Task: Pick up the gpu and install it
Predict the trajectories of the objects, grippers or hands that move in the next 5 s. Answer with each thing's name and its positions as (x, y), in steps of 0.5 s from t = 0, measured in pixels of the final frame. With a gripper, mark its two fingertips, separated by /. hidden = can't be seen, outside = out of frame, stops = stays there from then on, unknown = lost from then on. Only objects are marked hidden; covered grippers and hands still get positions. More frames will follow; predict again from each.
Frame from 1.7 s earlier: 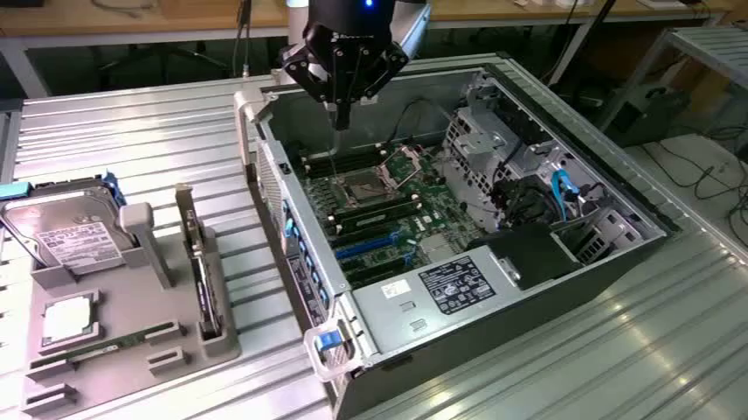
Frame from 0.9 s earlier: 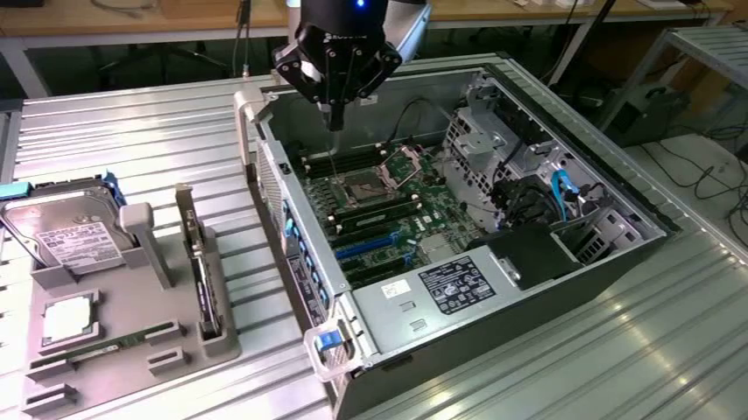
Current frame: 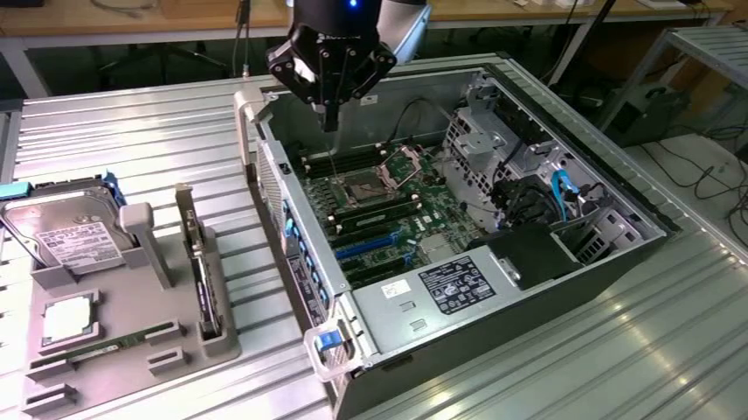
gripper: (329, 126)/(329, 126) (326, 126)/(325, 126) (323, 127)/(323, 127) (321, 127)/(320, 127) (318, 128)/(317, 128) (314, 128)/(314, 128) (311, 129)/(311, 129) (308, 129)/(307, 130) (304, 130)/(303, 130) (299, 131)/(298, 131) (295, 132)/(294, 132)

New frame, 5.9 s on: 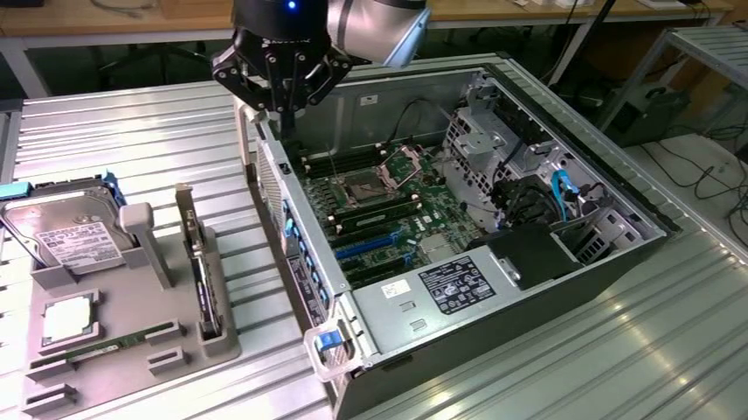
gripper: (287, 133)/(286, 133) (282, 134)/(282, 134) (276, 136)/(275, 136) (271, 136)/(270, 137) (266, 137)/(265, 138) (261, 138)/(260, 139) (254, 140)/(254, 140) (248, 141)/(247, 141) (241, 142)/(240, 143) (236, 144)/(235, 144) (230, 145)/(230, 145)

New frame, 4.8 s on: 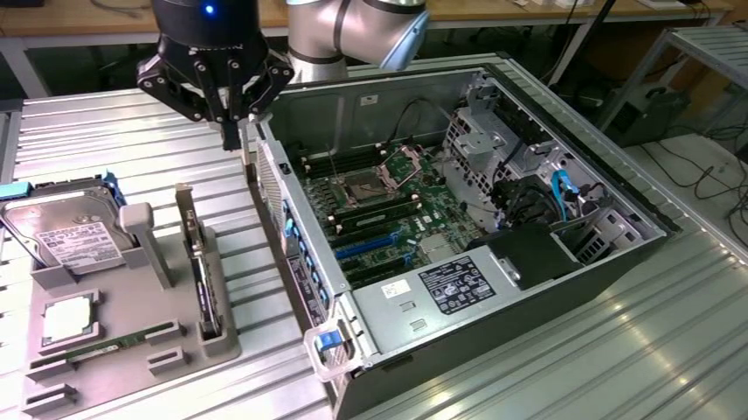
gripper: (233, 144)/(232, 144) (227, 145)/(226, 145) (221, 146)/(220, 146) (213, 148)/(213, 148) (204, 150)/(203, 150) (196, 152)/(195, 152) (188, 156)/(188, 157) (181, 164)/(180, 164) (175, 172)/(174, 173) (169, 181)/(169, 181) (163, 192)/(162, 192)

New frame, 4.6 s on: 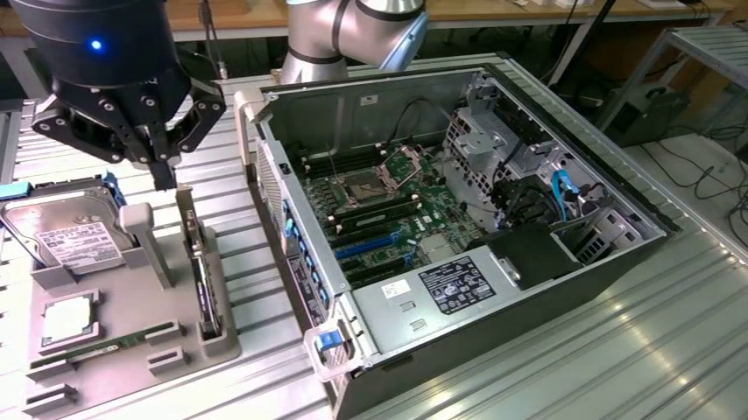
gripper: (168, 184)/(167, 184) (162, 194)/(161, 194) (158, 200)/(158, 200) (158, 200)/(158, 200) (158, 200)/(158, 200) (162, 199)/(154, 201) (177, 196)/(138, 204) (189, 186)/(120, 200) (189, 191)/(122, 206) (191, 195)/(124, 210) (192, 198)/(125, 213)

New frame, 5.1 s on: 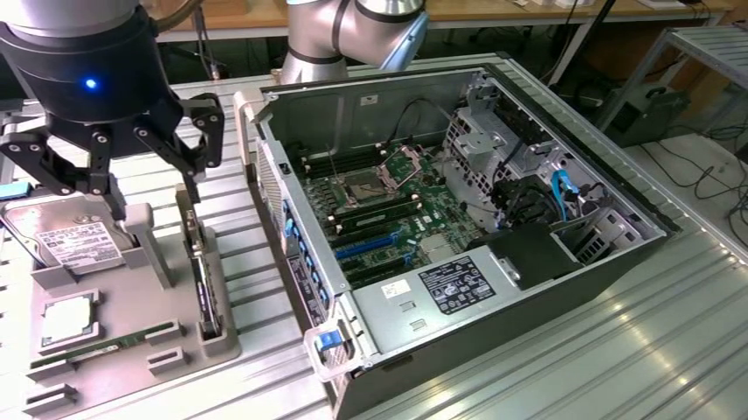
gripper: (192, 198)/(126, 213) (193, 201)/(127, 216) (194, 205)/(129, 219) (195, 208)/(131, 223) (197, 214)/(133, 229) (198, 219)/(136, 234) (203, 221)/(142, 236) (204, 225)/(144, 239) (205, 228)/(145, 242) (206, 231)/(147, 245) (207, 235)/(149, 249)

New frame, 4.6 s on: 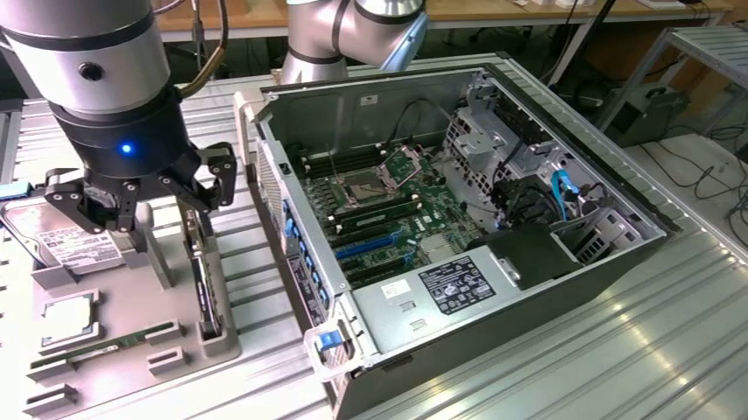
gripper: (206, 232)/(147, 246) (207, 235)/(149, 249) (208, 237)/(150, 252) (209, 240)/(152, 254) (209, 242)/(153, 256) (210, 244)/(154, 258) (211, 247)/(155, 261) (215, 250)/(160, 265) (216, 255)/(162, 269) (217, 259)/(165, 273) (218, 262)/(166, 276)

